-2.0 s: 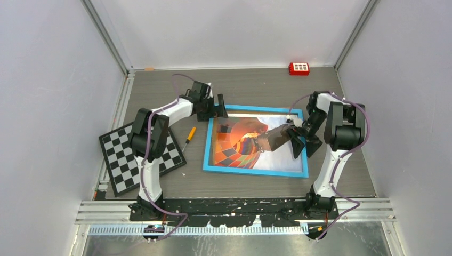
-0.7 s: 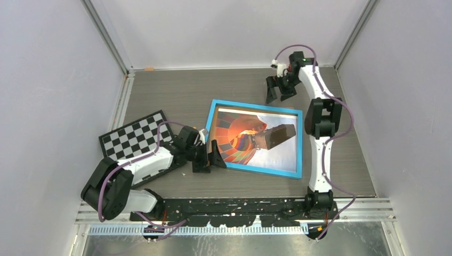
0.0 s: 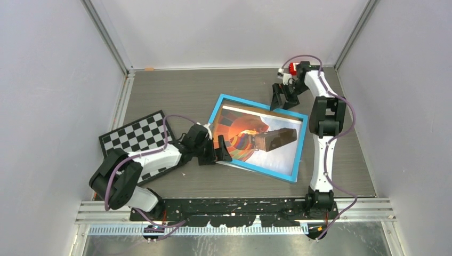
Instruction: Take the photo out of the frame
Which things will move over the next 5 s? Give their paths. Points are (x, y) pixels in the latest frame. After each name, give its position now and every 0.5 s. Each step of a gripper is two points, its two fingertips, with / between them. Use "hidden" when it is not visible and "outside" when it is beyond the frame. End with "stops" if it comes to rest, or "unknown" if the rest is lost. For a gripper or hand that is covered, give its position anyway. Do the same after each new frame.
blue picture frame: (256, 136) (262, 142) (251, 145) (250, 144) (250, 144) (249, 142) (246, 138) (244, 131) stops
hot-air balloon photo: (255, 140) (260, 145) (248, 149) (248, 149) (248, 149) (248, 147) (245, 142) (241, 135) (239, 132) stops
brown backing board: (256, 138) (262, 142) (251, 146) (250, 145) (250, 145) (250, 143) (249, 139) (247, 132) stops
robot's left gripper: (214, 162)/(230, 158) (214, 140)/(230, 135) (217, 121)/(232, 117) (214, 118)/(230, 116) (203, 141)/(218, 137) (210, 143)/(221, 140) (210, 129)/(214, 127) (199, 122)/(214, 119) (177, 95)/(196, 104) (180, 133)/(194, 146) (181, 134)/(195, 148)
robot's right gripper: (272, 111)/(284, 111) (283, 128)/(294, 131) (279, 146)/(291, 152) (276, 141)/(289, 146) (282, 147)/(294, 151) (276, 147)/(289, 151) (271, 135)/(280, 139) (272, 126)/(285, 131) (283, 107)/(299, 101) (264, 152)/(275, 137) (257, 169)/(263, 149)

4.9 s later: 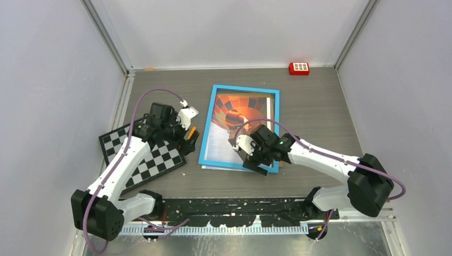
blue picture frame: (242, 128) (242, 128) (242, 125) (243, 123) (243, 120) (242, 117) (242, 117) (243, 116) (244, 116) (245, 116) (247, 115)
robot's left gripper: (181, 135)/(195, 149) (181, 136)/(194, 150) (184, 144)/(193, 162) (195, 163)/(195, 173) (201, 162)/(200, 171) (202, 163)/(201, 168) (209, 169)/(208, 173) (217, 160)/(216, 166) (214, 159)/(213, 163) (215, 157)/(214, 162) (215, 154)/(215, 157)
robot's right gripper: (258, 169)/(264, 149) (258, 178)/(262, 158) (257, 168)/(261, 151) (260, 163)/(264, 153) (260, 163)/(263, 153) (259, 157)/(263, 150) (259, 157)/(262, 150) (258, 157)/(262, 150) stops

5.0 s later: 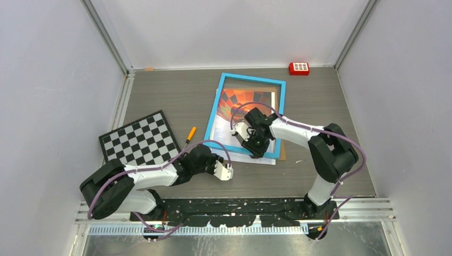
hot-air balloon photo: (244, 126) (246, 126) (247, 125) (248, 125) (248, 127) (246, 132) (246, 137) (247, 138) (249, 140) (249, 104) (260, 67)
robot's left gripper: (215, 154)/(215, 157) (215, 154)/(215, 157) (217, 151)/(217, 152) (218, 150)/(217, 152) (219, 149)/(219, 149) (218, 157)/(218, 157) (219, 155)/(219, 155) (213, 144)/(213, 145) (214, 110)/(214, 110) (227, 61)/(227, 62) (244, 25)/(244, 25)
robot's right gripper: (257, 157)/(259, 152) (257, 157)/(259, 152) (257, 157)/(259, 152) (257, 157)/(259, 152) (258, 157)/(260, 152) (256, 157)/(261, 150) (254, 155)/(259, 148) (257, 127)/(267, 121) (275, 104)/(286, 103) (292, 87)/(307, 85) (311, 85)/(327, 90)

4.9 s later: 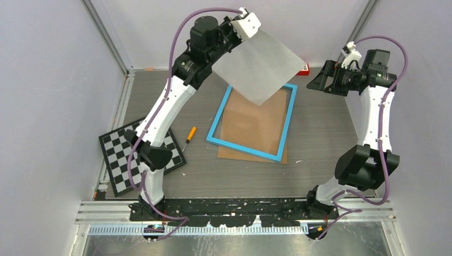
blue picture frame: (254, 115) (254, 115) (254, 115) (254, 115) (254, 115) (254, 115) (253, 116) (251, 120) (247, 125) stops
hot-air balloon photo: (258, 65) (267, 82) (260, 114) (254, 122) (254, 122) (254, 122) (253, 124) (251, 127) (249, 130) stops
robot's left gripper: (240, 25)/(240, 25) (243, 82)/(243, 83) (233, 120)/(233, 120) (225, 125)/(222, 144) (207, 108)/(219, 121) (207, 114)/(223, 118) (207, 128)/(223, 126) (210, 140)/(226, 140) (205, 151)/(223, 154) (205, 132)/(219, 143) (227, 148)/(229, 168)
robot's right gripper: (308, 86)/(324, 90) (315, 89)/(328, 98) (310, 98)/(322, 108) (292, 115)/(305, 124) (285, 120)/(298, 129) (281, 121)/(295, 131) (274, 133)/(287, 146) (267, 139)/(281, 151) (265, 144)/(280, 155) (270, 140)/(285, 146) (273, 137)/(288, 144)

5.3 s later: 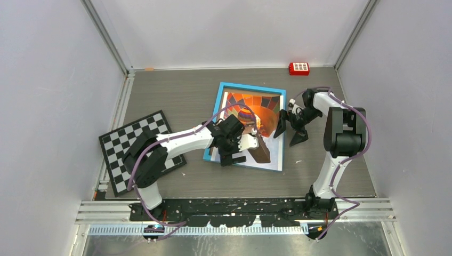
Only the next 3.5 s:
robot's left gripper: (228, 144)/(231, 164) (228, 135)/(232, 154) (219, 127)/(228, 143) (200, 112)/(216, 117) (208, 123)/(223, 124) (205, 132)/(220, 133) (200, 102)/(216, 107) (162, 94)/(179, 95)
robot's right gripper: (275, 137)/(290, 145) (275, 136)/(290, 144) (276, 121)/(290, 128) (274, 118)/(287, 126) (269, 116)/(281, 123) (264, 117)/(276, 123) (276, 105)/(290, 110) (297, 93)/(313, 95)

